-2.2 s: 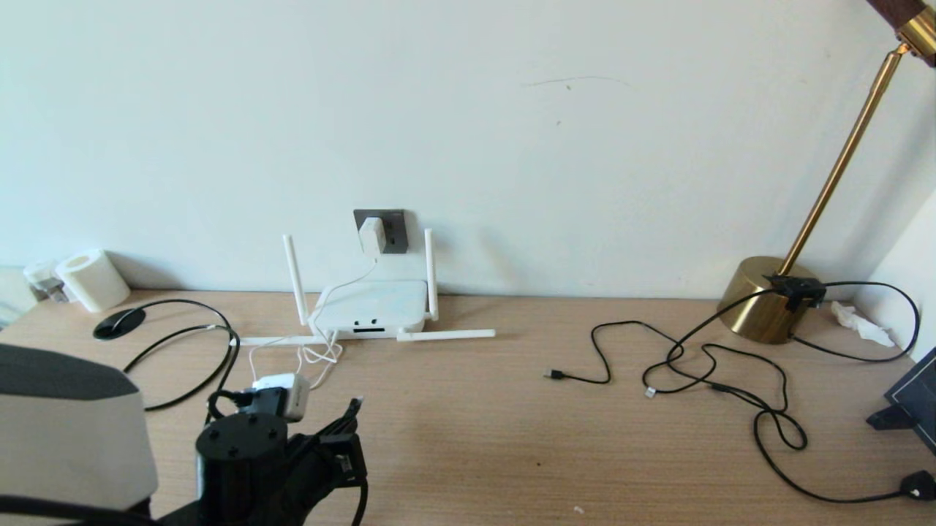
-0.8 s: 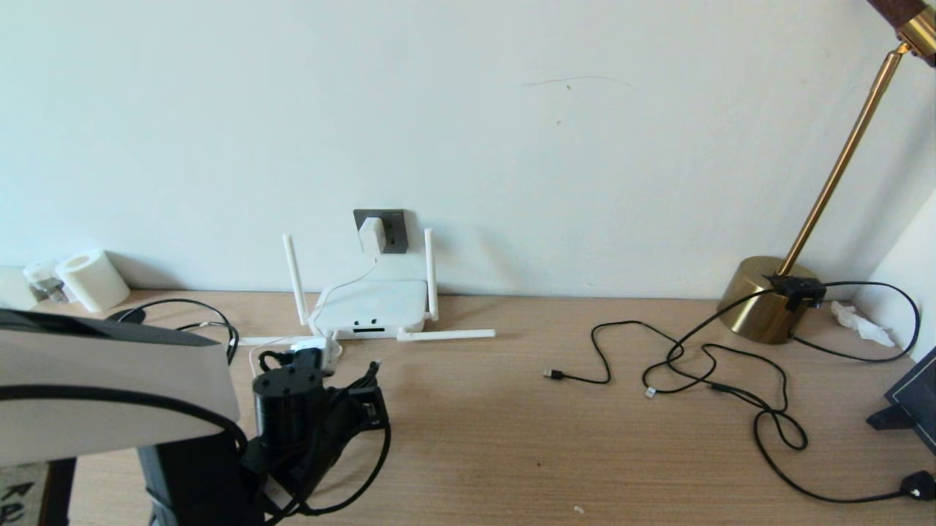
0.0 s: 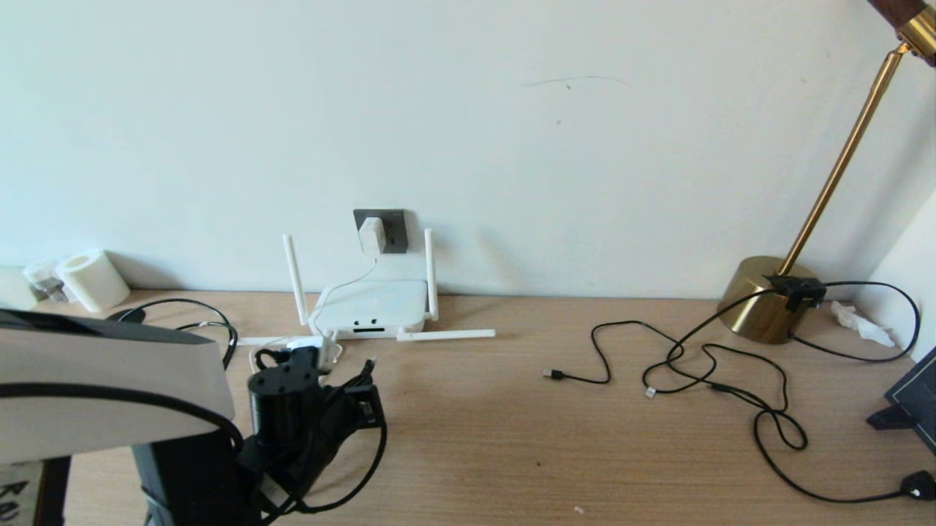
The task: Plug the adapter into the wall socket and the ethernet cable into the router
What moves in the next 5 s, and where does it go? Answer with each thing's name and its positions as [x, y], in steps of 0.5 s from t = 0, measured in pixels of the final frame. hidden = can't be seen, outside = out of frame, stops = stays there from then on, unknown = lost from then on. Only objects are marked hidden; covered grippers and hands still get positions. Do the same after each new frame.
robot's left gripper: [356, 382] [355, 367] [356, 356] stops

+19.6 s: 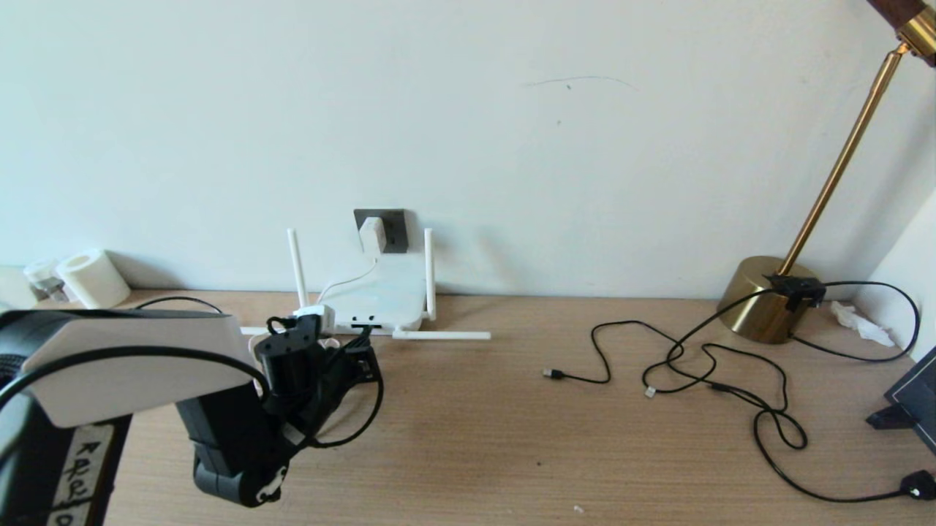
robot's left gripper: [358, 342] [360, 339] [362, 339] [363, 340] [363, 341] [363, 341] [362, 340] [362, 338] [362, 340] [364, 346] [349, 319]

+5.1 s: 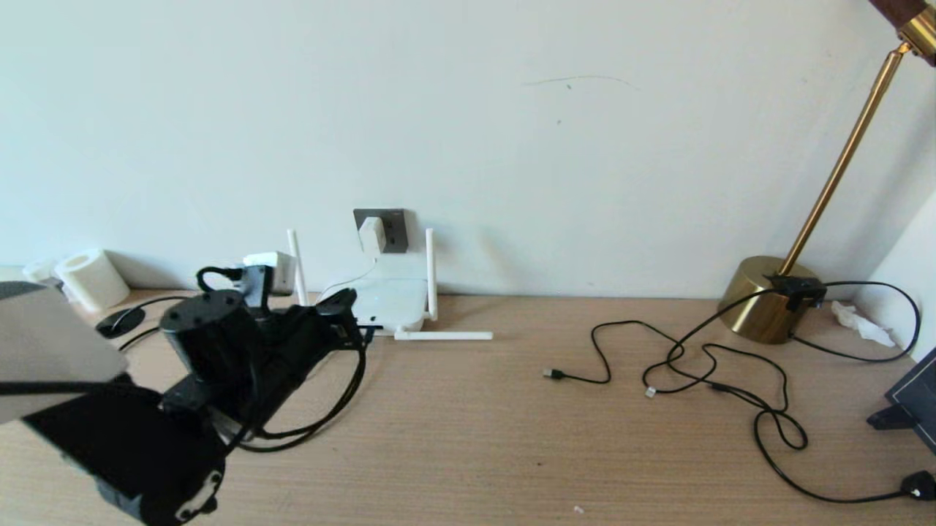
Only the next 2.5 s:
robot's left gripper: [341, 296] [222, 250] outside outside outside outside

